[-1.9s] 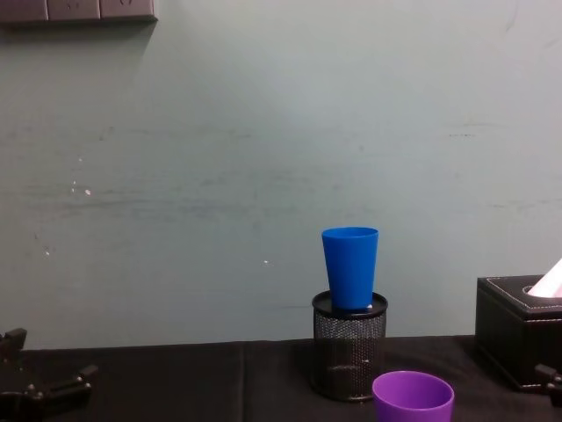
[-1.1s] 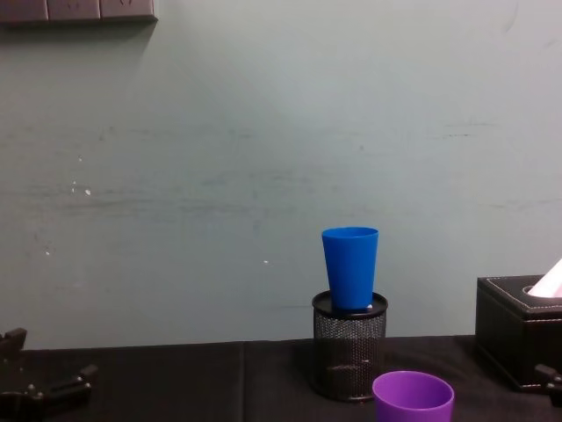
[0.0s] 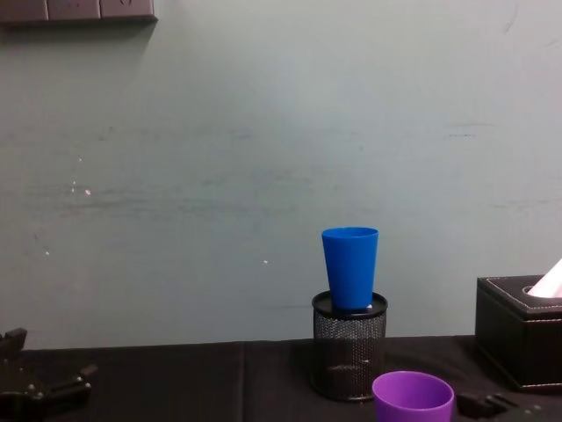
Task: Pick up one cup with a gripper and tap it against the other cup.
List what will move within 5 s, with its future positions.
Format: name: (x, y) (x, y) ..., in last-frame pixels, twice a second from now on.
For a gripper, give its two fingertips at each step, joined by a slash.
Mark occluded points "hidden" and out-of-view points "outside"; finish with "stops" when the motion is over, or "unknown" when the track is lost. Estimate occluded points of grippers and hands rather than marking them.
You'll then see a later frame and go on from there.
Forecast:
purple cup: (411, 420) (411, 418) (404, 393) (404, 369) (405, 346) (405, 327) stops
right gripper: (391, 420)/(460, 402) (370, 420)/(430, 390) (363, 391)/(425, 364) (363, 365)/(423, 338) (363, 338)/(421, 312) (363, 316)/(420, 292) stops

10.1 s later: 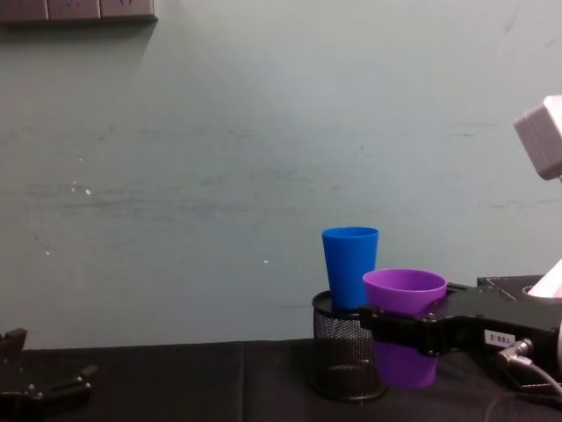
purple cup: (405, 327) (405, 327) (405, 327) (402, 325) (385, 313) (370, 294) (365, 289) stops
right gripper: (363, 316)/(420, 292) (363, 316)/(420, 292) (363, 316)/(420, 292) (360, 315)/(416, 291) (346, 304)/(396, 282) (335, 284)/(376, 268) (330, 278)/(368, 264) stops

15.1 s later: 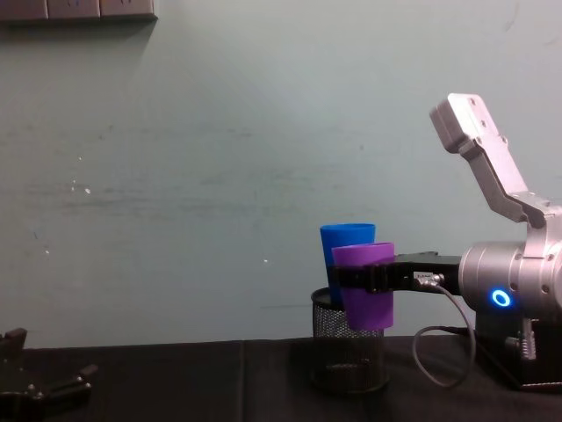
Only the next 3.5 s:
purple cup: (366, 286) (379, 293) (396, 317) (404, 337) (402, 370) (398, 406) (397, 420) (397, 420)
right gripper: (331, 275)/(365, 262) (341, 280)/(385, 266) (353, 302)/(411, 281) (360, 321)/(423, 298) (357, 355)/(425, 332) (352, 393)/(425, 371) (389, 389)/(465, 366) (455, 358)/(531, 333)

